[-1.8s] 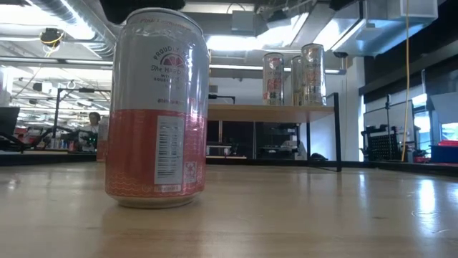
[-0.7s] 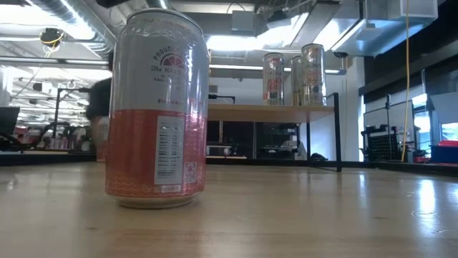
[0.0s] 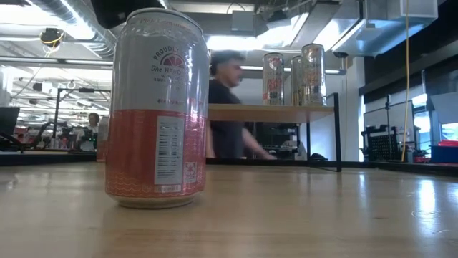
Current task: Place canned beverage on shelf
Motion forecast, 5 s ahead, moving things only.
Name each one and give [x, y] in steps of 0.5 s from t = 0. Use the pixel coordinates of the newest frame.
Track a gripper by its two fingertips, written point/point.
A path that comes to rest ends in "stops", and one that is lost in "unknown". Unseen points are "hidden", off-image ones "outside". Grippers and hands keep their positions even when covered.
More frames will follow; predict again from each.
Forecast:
slim white Celsius Peach Vibe can: hidden hidden hidden hidden hidden hidden hidden [365, 92] [358, 114] [351, 118] [346, 118]
robot's left gripper: [165, 19]/outside [167, 21]/outside [167, 21]/outside [169, 22]/outside [169, 22]/outside [169, 18]/outside [131, 17]/outside [112, 39]/[85, 2] [118, 40]/[91, 7] [117, 40]/[89, 6] [119, 38]/[94, 2]
robot's right gripper: outside outside outside outside outside outside outside/[449, 30] [369, 81]/[361, 91] [363, 87]/[354, 100] [373, 63]/[357, 89] [367, 25]/[362, 62]

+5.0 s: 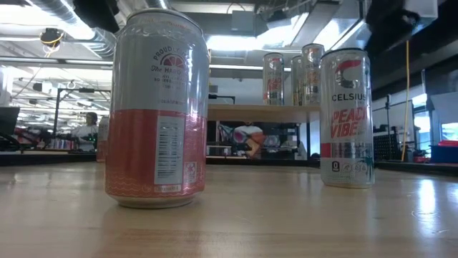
slim white Celsius Peach Vibe can: [346, 118] [346, 118] [346, 118] [344, 113] [330, 84] [288, 45] [277, 49] [276, 64] [276, 71] stops
robot's left gripper: [119, 38]/[94, 2] [116, 40]/[98, 0] [115, 41]/[99, 1] [119, 42]/[105, 6] [118, 36]/outside [116, 5]/outside [119, 6]/outside stops
robot's right gripper: [367, 25]/[362, 62] [392, 37]/[379, 76] [348, 74]/[345, 85] [316, 88]/[327, 99] [307, 62]/[316, 74] [263, 5]/[277, 17] [262, 33]/[276, 38] [261, 55]/[275, 57] [263, 59]/[277, 61] [257, 56]/[280, 59] [260, 47]/[281, 50]

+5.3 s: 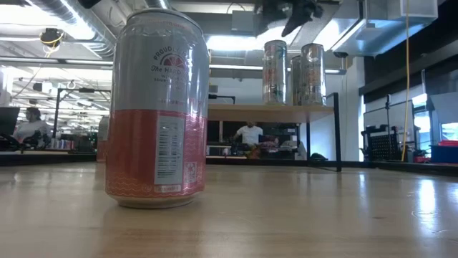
robot's left gripper: [120, 4]/outside [119, 5]/outside outside [142, 40]/[155, 26] [167, 46]/[176, 18] [163, 22]/outside outside [150, 31]/outside [152, 52]/[209, 14] [149, 31]/outside [154, 48]/[207, 12]
robot's right gripper: [261, 30]/[281, 36] outside/[275, 3] outside [342, 2]/[348, 20] [358, 33]/[360, 47] outside/[342, 26] outside/[386, 14] outside/[402, 11] outside/[401, 11] outside/[401, 11] outside/[395, 11]

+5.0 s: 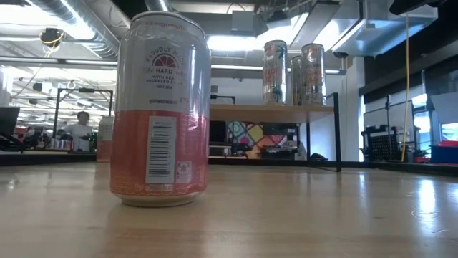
pink and white Spindrift can: [162, 110] [178, 109] [195, 105] [218, 96] [235, 102] [227, 118] [220, 120] [215, 120] [215, 120] [215, 120] [226, 119]
robot's left gripper: [155, 45]/[208, 7] [147, 84]/[201, 48] [187, 90]/[186, 71] [239, 44]/[198, 11] [224, 79]/[250, 53] [199, 100]/[240, 83] [189, 104]/[241, 81] [211, 37]/outside [243, 41]/[195, 19] [248, 79]/[194, 66] [233, 101]/[224, 86]
robot's right gripper: outside/[395, 11] outside/[395, 12] outside/[394, 12] outside/[394, 2] outside/[377, 26] outside/[370, 40] outside/[376, 41] outside/[381, 40] outside/[386, 36] outside/[382, 26] outside/[380, 28]

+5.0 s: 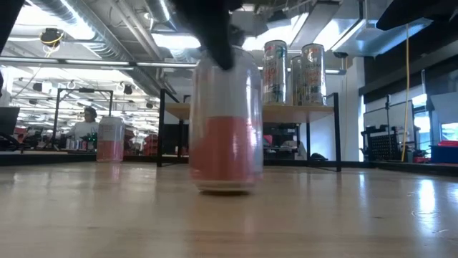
pink and white Spindrift can: [226, 119] [188, 117] [175, 117] [163, 118] [163, 117] [161, 117] [157, 107] [180, 61] [235, 17] [255, 26] [252, 31]
robot's left gripper: [233, 101]/[224, 86] [164, 104]/[197, 93] [140, 106]/[183, 98] [163, 62]/[189, 31] [184, 66]/[155, 43] [185, 101]/[153, 84] [189, 100]/[170, 82] [200, 40]/[191, 9] [234, 10]/outside [256, 20]/[258, 3] [264, 15]/outside
robot's right gripper: outside/[380, 28] outside/[385, 32] outside/[389, 30] outside/[390, 30] outside/[390, 26] outside/[385, 25] outside/[383, 25] outside/[382, 22] outside/[326, 8] [288, 34]/[290, 39] [274, 47]/[275, 48]

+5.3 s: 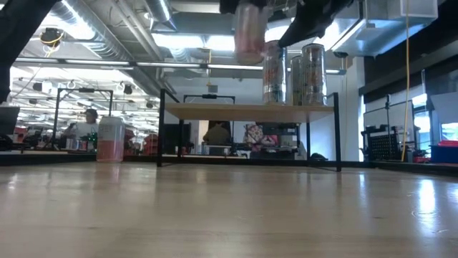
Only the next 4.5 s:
pink and white Spindrift can: [250, 33] [244, 60] [242, 78] [243, 84] stops
robot's left gripper: [256, 24]/[262, 11] [245, 48]/[249, 40] [248, 74]/[253, 67] [247, 76]/[251, 71] [249, 73]/[255, 67] [243, 57]/[250, 51] [210, 33]/[218, 26] [163, 37]/[174, 32] [141, 69]/[153, 67] [130, 89]/[148, 88]
robot's right gripper: [278, 46]/[278, 46] [288, 39]/[288, 39] [290, 40]/[290, 40] [290, 40]/[290, 40] [290, 40]/[290, 41] [290, 40]/[290, 41] [290, 40]/[290, 41] [290, 40]/[290, 41] [290, 44]/[290, 45] [294, 53]/[294, 54]

